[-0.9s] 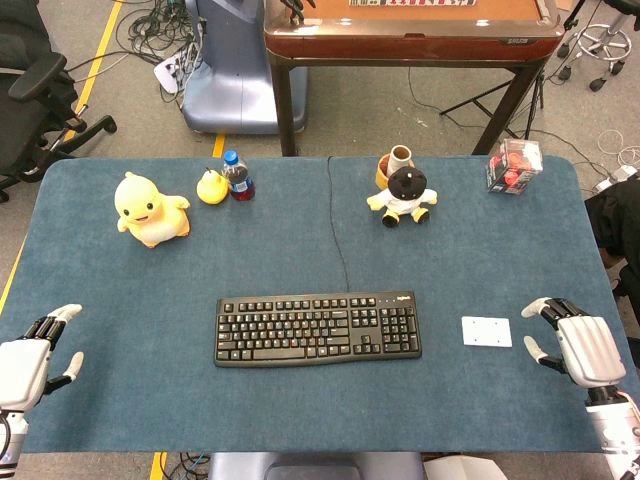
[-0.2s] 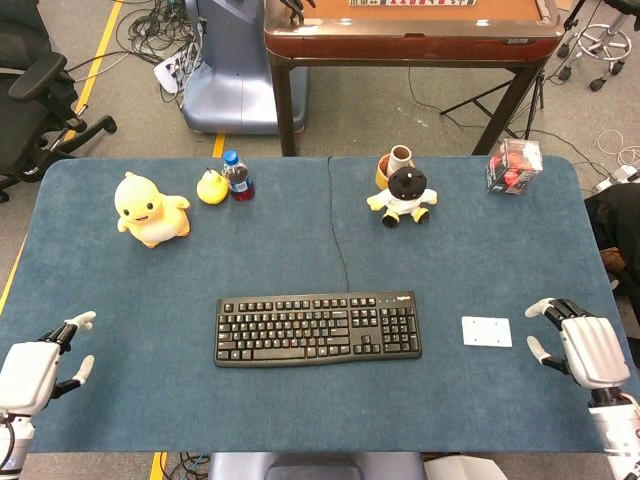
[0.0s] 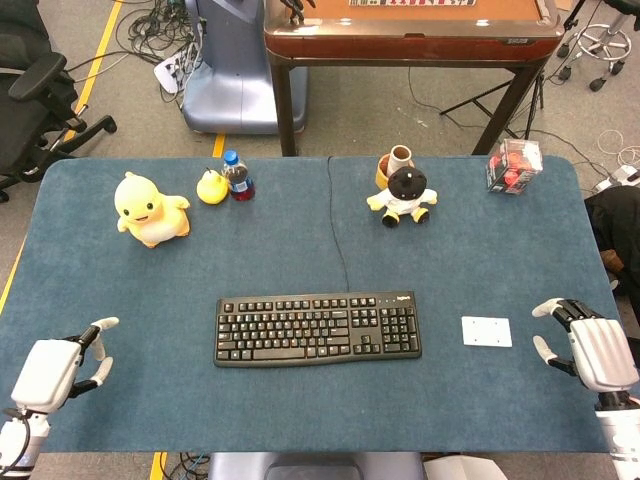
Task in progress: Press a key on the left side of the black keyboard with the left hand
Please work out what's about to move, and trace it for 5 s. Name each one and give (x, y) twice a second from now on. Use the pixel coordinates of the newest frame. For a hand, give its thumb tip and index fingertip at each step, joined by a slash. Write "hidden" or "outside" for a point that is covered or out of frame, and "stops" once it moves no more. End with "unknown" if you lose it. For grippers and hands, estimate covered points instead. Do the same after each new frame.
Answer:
left robot hand: (109, 359)/(117, 320) (156, 359)/(177, 327) (189, 353)/(211, 324) (198, 340)/(220, 316) (204, 334)/(225, 310) (214, 335)/(234, 313) (219, 337)/(239, 317) (215, 339)/(236, 319) (214, 339)/(233, 320) (204, 335)/(225, 310) (164, 345)/(183, 310)

